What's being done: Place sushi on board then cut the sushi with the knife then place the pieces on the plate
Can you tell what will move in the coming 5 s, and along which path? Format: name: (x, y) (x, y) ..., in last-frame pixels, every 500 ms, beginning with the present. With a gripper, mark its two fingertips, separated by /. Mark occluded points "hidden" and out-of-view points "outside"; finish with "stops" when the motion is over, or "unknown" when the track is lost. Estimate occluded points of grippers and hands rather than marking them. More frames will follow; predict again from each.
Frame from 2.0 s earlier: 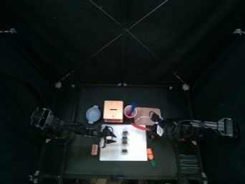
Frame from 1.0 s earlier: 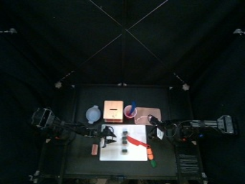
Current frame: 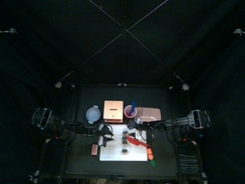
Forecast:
sushi roll piece: (125, 134) (125, 134) (125, 134) (127, 132) (131, 128) (135, 124) (143, 117) stops
right gripper: (128, 135)/(129, 131) (126, 135)/(127, 131) (125, 135)/(125, 131) (126, 133)/(127, 129) (130, 130)/(131, 126) (134, 126)/(135, 122) (141, 119)/(142, 115) (141, 118)/(143, 114) (133, 131)/(134, 126) (127, 138)/(127, 133) (125, 140)/(125, 135)

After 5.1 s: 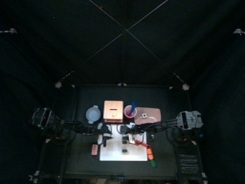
sushi roll piece: (124, 139) (124, 139) (129, 134) (141, 123) (152, 119) stops
sushi roll piece: (124, 143) (124, 143) (124, 143) (124, 143) (124, 143) (124, 143) (124, 143) (125, 142) (130, 136) (134, 131) (141, 124)
right gripper: (124, 140)/(125, 136) (124, 140)/(124, 136) (128, 135)/(128, 132) (140, 125)/(141, 122) (149, 121)/(150, 117) (143, 127)/(144, 123) (131, 140)/(132, 136) (126, 145)/(127, 140) (129, 138)/(130, 134) (133, 132)/(133, 129) (140, 125)/(141, 122)

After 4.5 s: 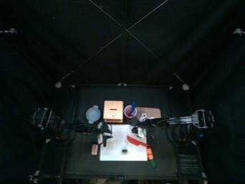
sushi roll piece: (134, 131) (141, 124) (145, 119) hidden (145, 119) stops
sushi roll piece: (124, 151) (124, 151) (124, 151) (124, 151) (124, 151) (124, 151) (125, 150) (132, 140) (144, 121) (149, 114) (149, 114)
right gripper: (133, 132)/(134, 129) (140, 125)/(141, 122) (141, 124)/(142, 120) (135, 130)/(136, 125) (127, 148)/(127, 143) (124, 153)/(124, 149) (124, 152)/(125, 148) (131, 141)/(131, 138) (143, 122)/(144, 119) (147, 116)/(149, 112) (146, 117)/(149, 112)

